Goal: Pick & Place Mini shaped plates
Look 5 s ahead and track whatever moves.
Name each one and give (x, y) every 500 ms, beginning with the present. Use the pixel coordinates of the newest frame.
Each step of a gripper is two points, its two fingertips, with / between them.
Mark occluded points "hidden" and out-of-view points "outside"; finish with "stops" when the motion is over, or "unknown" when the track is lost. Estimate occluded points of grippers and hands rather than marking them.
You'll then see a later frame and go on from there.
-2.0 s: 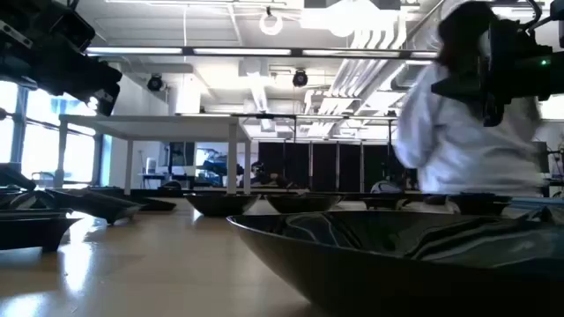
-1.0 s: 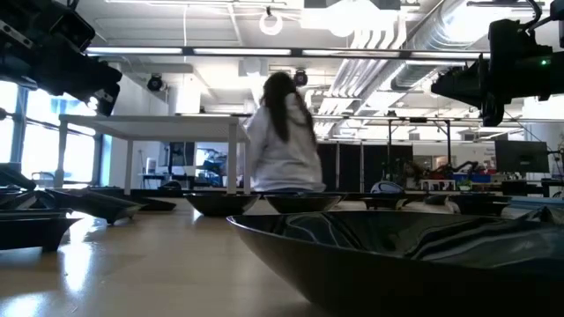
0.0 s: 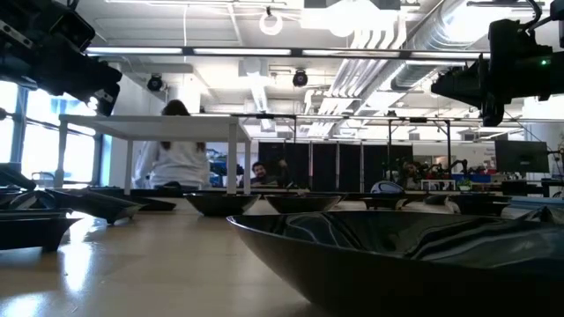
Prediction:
robot's left gripper: (116, 82)/(116, 82) (116, 82)/(116, 82) (126, 78)/(125, 77) (142, 65)/(142, 65) (149, 99)/(149, 99) (175, 87)/(175, 87) (200, 110)/(200, 107) (203, 134)/(204, 128) (203, 143)/(208, 135) (223, 157)/(231, 152) (197, 175)/(206, 175)
robot's right gripper: (432, 90)/(432, 90) (432, 90)/(432, 90) (432, 90)/(432, 90) (434, 65)/(434, 65) (433, 54)/(433, 54) (430, 55)/(430, 55) (431, 43)/(431, 43) (430, 46)/(430, 46) (430, 46)/(430, 46) (430, 43)/(430, 43) (431, 40)/(431, 40)

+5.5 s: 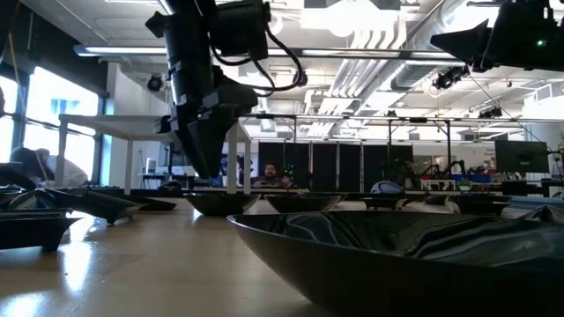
black oval mini plate: (222, 204) (224, 204) (226, 204) (212, 204) (200, 144) (177, 126) (155, 108) (144, 104) (142, 108) (141, 113) (131, 115)
robot's left gripper: (205, 178)/(213, 178) (203, 200)/(211, 200) (206, 200)/(208, 200) (202, 198)/(202, 198) (194, 127)/(194, 126) (168, 75)/(168, 75) (146, 91)/(146, 91) (133, 96)/(133, 96) (134, 101)/(134, 101) (134, 108)/(134, 108) (128, 106)/(133, 108)

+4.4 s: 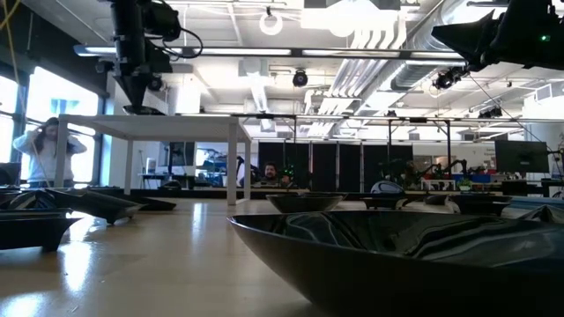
black oval mini plate: (144, 113) (130, 115) (131, 115) (131, 115) (131, 115) (131, 115) (128, 115) (125, 115) (121, 115) stops
robot's left gripper: (136, 108)/(136, 108) (128, 106)/(133, 108) (161, 97)/(166, 96) (162, 112)/(162, 112) (147, 111)/(147, 111) (155, 111)/(155, 111) (137, 110)/(137, 110) (157, 116)/(157, 116) (130, 110)/(130, 110) (163, 87)/(163, 87) (231, 66)/(231, 66)
robot's right gripper: (432, 31)/(432, 31) (432, 31)/(432, 31) (432, 31)/(432, 31) (432, 31)/(432, 31) (432, 31)/(432, 31) (432, 31)/(432, 31) (432, 31)/(432, 31) (432, 31)/(432, 31) (432, 31)/(432, 31) (430, 37)/(430, 37) (418, 63)/(418, 63)

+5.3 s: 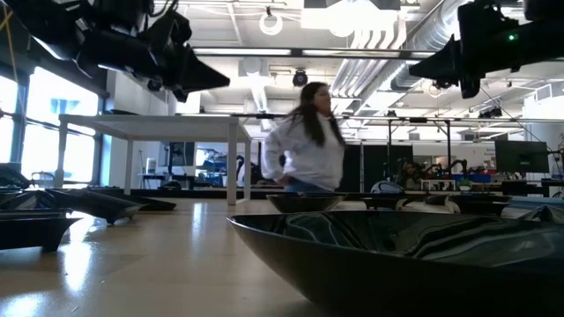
black teardrop mini plate: (142, 203) (142, 203) (142, 203) (142, 203) (142, 203) (142, 203) (142, 203) (142, 203) (143, 193) (149, 154) (168, 74)
robot's left gripper: (230, 82)/(230, 82) (222, 105)/(222, 105) (196, 101)/(196, 98) (171, 65)/(172, 60) (124, 131)/(123, 127) (89, 182)/(88, 184) (100, 188)/(100, 194) (102, 200)/(98, 207) (91, 206)/(91, 206) (95, 165)/(95, 165) (135, 73)/(135, 73)
robot's right gripper: (407, 74)/(407, 75) (385, 94)/(386, 98) (384, 85)/(384, 89) (383, 60)/(381, 64) (384, 65)/(382, 68) (385, 62)/(382, 66) stops

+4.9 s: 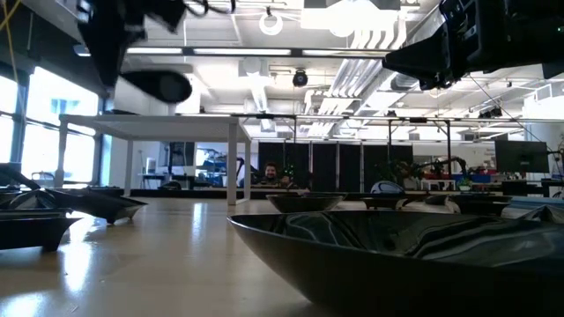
black teardrop mini plate: (159, 85) (184, 66) (182, 91) (182, 103) (183, 104) (183, 105) (182, 108) (180, 114) hidden (179, 119) (179, 119)
robot's left gripper: (114, 83)/(114, 83) (163, 76)/(163, 76) (154, 100)/(154, 100) (156, 105)/(156, 105) (156, 105)/(156, 105) (156, 107)/(156, 107) (156, 108)/(156, 108) (155, 107)/(157, 108) (162, 107)/(163, 108) (191, 111)/(191, 111) (188, 117)/(190, 117)

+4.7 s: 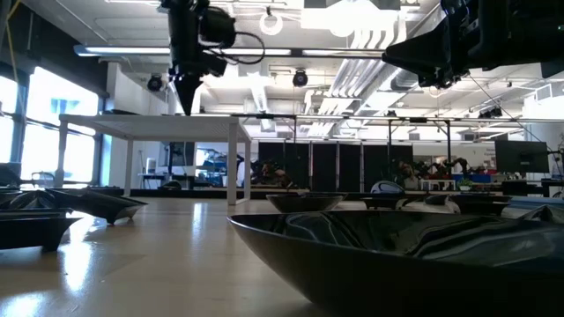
black teardrop mini plate: (179, 119) (179, 119) (179, 119) (176, 119) (165, 118) (159, 118) stops
robot's left gripper: (187, 116)/(187, 116) (199, 115)/(201, 115) (201, 117)/(201, 117) (197, 128)/(197, 128) (178, 123)/(178, 123) (179, 119)/(179, 119) (177, 115)/(176, 115) (183, 122)/(183, 122) (180, 124)/(180, 124) (172, 117)/(172, 117) (217, 85)/(217, 85)

